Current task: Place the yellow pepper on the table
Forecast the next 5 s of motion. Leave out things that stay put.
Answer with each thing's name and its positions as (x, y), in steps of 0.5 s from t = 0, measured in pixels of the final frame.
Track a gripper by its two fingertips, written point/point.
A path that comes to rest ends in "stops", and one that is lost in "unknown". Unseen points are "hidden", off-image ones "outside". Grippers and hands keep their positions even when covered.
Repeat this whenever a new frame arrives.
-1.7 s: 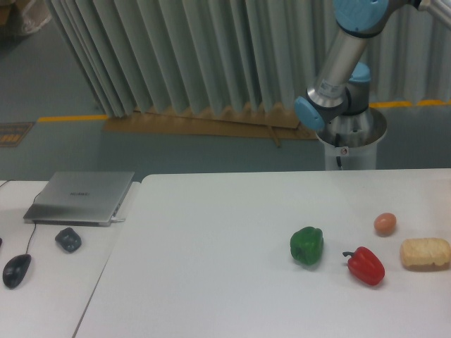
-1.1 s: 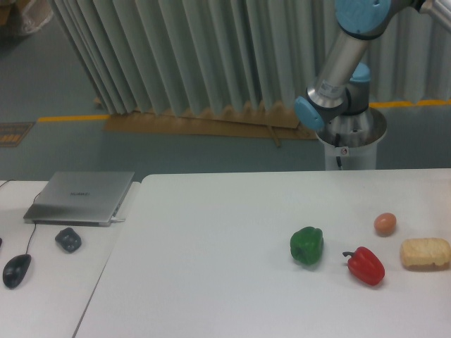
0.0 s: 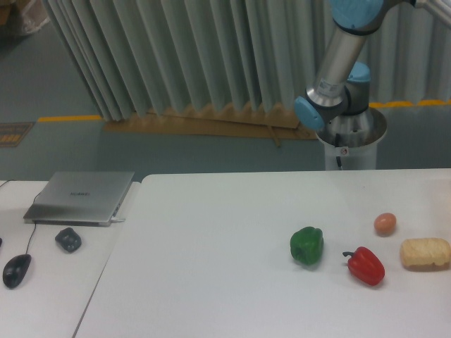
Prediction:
yellow bell pepper: hidden hidden (450, 244) (427, 263) (410, 275) (411, 277) (412, 280) (416, 281) stops
gripper: outside outside outside/(448, 253) (443, 278)/(413, 280) (429, 287)/(400, 289) (430, 284)/(392, 285) (435, 282)/(389, 283) (441, 274)/(392, 276) outside/(406, 250) outside outside/(448, 209)

